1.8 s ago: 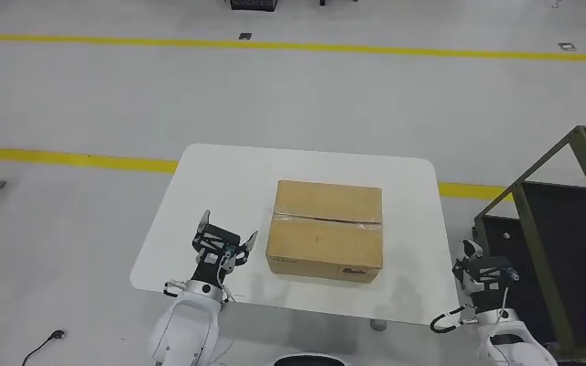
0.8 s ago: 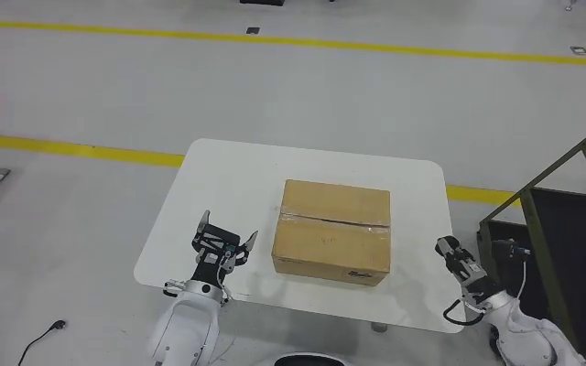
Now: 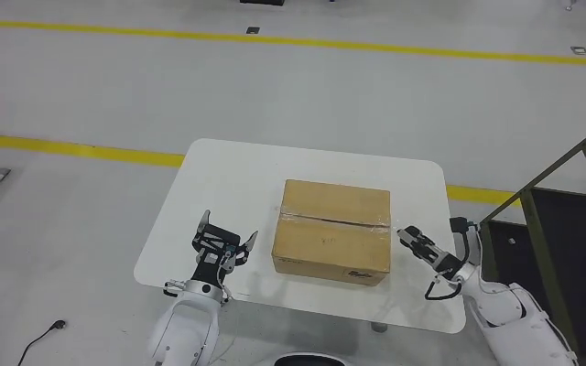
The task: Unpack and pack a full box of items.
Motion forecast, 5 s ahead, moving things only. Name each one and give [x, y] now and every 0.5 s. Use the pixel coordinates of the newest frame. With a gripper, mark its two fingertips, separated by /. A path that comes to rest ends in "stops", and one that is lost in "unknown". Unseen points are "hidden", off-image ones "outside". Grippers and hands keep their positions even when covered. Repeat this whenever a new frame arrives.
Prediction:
clear packing tape strip: [337, 221] [337, 221] [337, 221] [337, 221] [335, 220] [334, 217] [329, 212] [320, 204] [310, 195] stops
robot's left gripper: [201, 211]/[259, 234] [201, 211]/[259, 234] [201, 211]/[259, 234] [201, 211]/[259, 234] [201, 211]/[259, 234] [201, 211]/[259, 234] [201, 211]/[259, 234] [236, 209]/[287, 241] [240, 208]/[291, 241] [283, 201]/[326, 238] [288, 192]/[321, 216]
robot's right gripper: [396, 231]/[403, 231] [400, 231]/[402, 232] [405, 229]/[404, 232] [394, 227]/[394, 227] [386, 218]/[386, 218] [386, 203]/[386, 203] [367, 196]/[367, 196] [349, 179]/[349, 179] [337, 179]/[337, 179] stops

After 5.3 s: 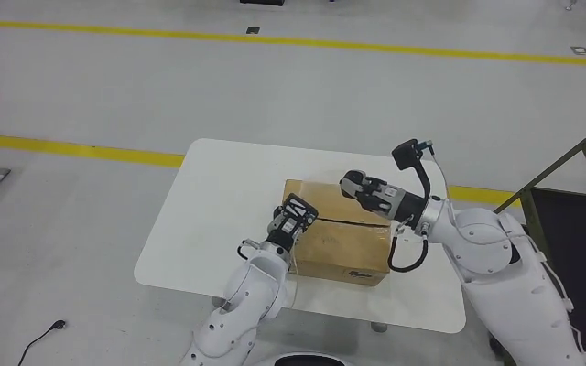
robot's left gripper: [299, 197]/[301, 199] [269, 188]/[269, 189] [226, 181]/[254, 189] [198, 185]/[244, 195] [185, 185]/[241, 197] [194, 187]/[248, 205] [218, 184]/[270, 214] [275, 188]/[311, 230] [296, 188]/[322, 232] [294, 191]/[318, 235] [305, 178]/[320, 221]
robot's right gripper: [338, 181]/[339, 181] [346, 183]/[368, 172] [364, 186]/[383, 185] [353, 198]/[374, 199] [349, 203]/[371, 206] [343, 209]/[363, 205] [359, 200]/[361, 199] [395, 214]/[426, 212] [388, 219]/[407, 218] [390, 224]/[390, 224] [393, 225]/[393, 225]

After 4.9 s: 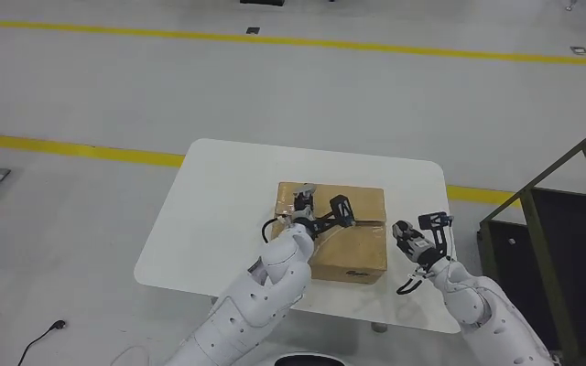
cardboard box: [329, 232] [328, 230] [328, 233] [329, 250] [327, 243] [326, 236] stops
robot's left gripper: [304, 181]/[321, 224] [312, 175]/[323, 209] [324, 200]/[325, 201] [324, 208]/[325, 209] [319, 151]/[334, 192] [302, 138]/[319, 178] [306, 143]/[321, 182] [308, 159]/[333, 204] [309, 196]/[331, 251] [313, 210]/[334, 261] [329, 216]/[348, 264]
robot's right gripper: [392, 225]/[392, 225] [395, 223]/[396, 223] [403, 215]/[403, 215] [411, 212]/[411, 212] [414, 211]/[415, 211] [414, 211]/[414, 210] [411, 210]/[411, 210] [408, 210]/[409, 210] [405, 210]/[406, 210] stops

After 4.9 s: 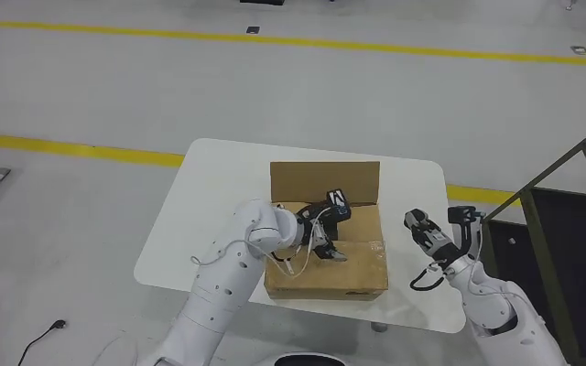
cardboard box: [326, 236] [326, 236] [326, 236] [326, 236] [325, 236] [324, 237] [324, 237] [323, 237] [323, 237] [323, 237] [326, 251]
robot's left gripper: [326, 215]/[346, 262] [333, 225]/[353, 267] [326, 227]/[344, 268] [330, 234]/[349, 274] [330, 237]/[347, 278] [332, 238]/[347, 282] [342, 248]/[352, 299] [340, 268]/[344, 327] [335, 282]/[335, 346] [328, 280]/[328, 343] [316, 253]/[324, 315]
robot's right gripper: [404, 213]/[405, 213] [404, 215]/[405, 214] [403, 213]/[404, 213] [400, 213]/[401, 213] [386, 213]/[390, 213] [368, 221]/[381, 221] [367, 219]/[378, 221] [370, 211]/[382, 213] [381, 214]/[385, 214] [367, 260]/[367, 260] [355, 296]/[355, 296]

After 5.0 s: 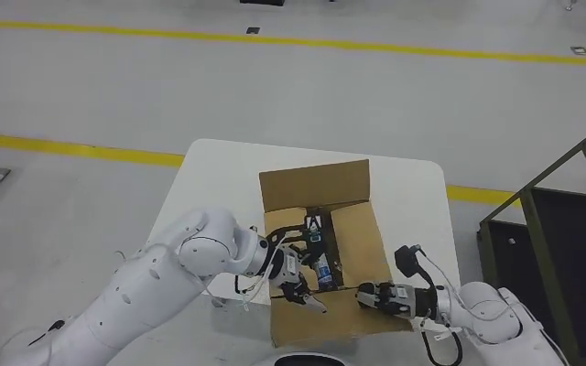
cardboard box: [326, 251] [326, 251] [326, 251] [323, 252] [315, 254] [307, 257] [304, 256] [302, 256] [305, 257] [312, 259] [318, 261]
plastic bottle with blue label: [320, 264] [320, 264] [320, 264] [317, 265] [310, 266] [302, 267] [300, 266] [299, 264] [304, 265] [313, 268] [322, 271]
robot's left gripper: [316, 253]/[324, 315] [311, 250]/[323, 309] [311, 247]/[324, 305] [311, 247]/[324, 305] [311, 247]/[324, 305] [286, 214]/[319, 260] [286, 216]/[319, 261] [264, 219]/[296, 259] [263, 212]/[290, 241] [274, 216]/[277, 218] [284, 208]/[285, 209]
robot's right gripper: [355, 296]/[355, 296] [359, 282]/[359, 282] [400, 236]/[400, 236] [379, 259]/[379, 259] [360, 276]/[360, 276] [386, 237]/[387, 237] [387, 229]/[387, 228] [386, 230]/[386, 230] [385, 230]/[385, 230] [384, 230]/[384, 230] [388, 228]/[389, 228]

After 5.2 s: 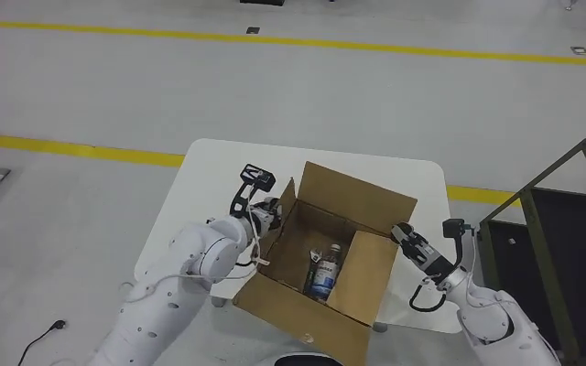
cardboard box: [320, 262] [319, 261] [318, 260] [314, 258] [304, 253] [301, 251] [301, 250] [301, 250] [296, 249] stops
plastic bottle with blue label: [326, 273] [324, 272] [323, 272] [320, 270] [313, 262] [307, 260] [305, 261] [305, 261] [304, 262] [301, 263] [298, 263]
adjustable wrench: [311, 272] [311, 272] [311, 272] [310, 271] [303, 264] [296, 264] [294, 265] [294, 265] hidden hidden hidden
robot's left gripper: [279, 206]/[281, 207] [233, 188]/[278, 210] [216, 189]/[262, 211] [217, 187]/[264, 207] [215, 177]/[266, 197] [240, 181]/[289, 212] [282, 201]/[323, 245] [299, 214]/[334, 265] [297, 219]/[334, 265] [317, 237]/[352, 256] [316, 239]/[350, 251]
robot's right gripper: [391, 226]/[391, 226] [389, 224]/[392, 223] [403, 223]/[415, 223] [387, 211]/[387, 211] [366, 194]/[366, 194] [353, 189]/[361, 187] [391, 202]/[391, 202] [373, 236]/[384, 235] [355, 234]/[355, 234] [386, 226]/[386, 226] [388, 229]/[388, 229]

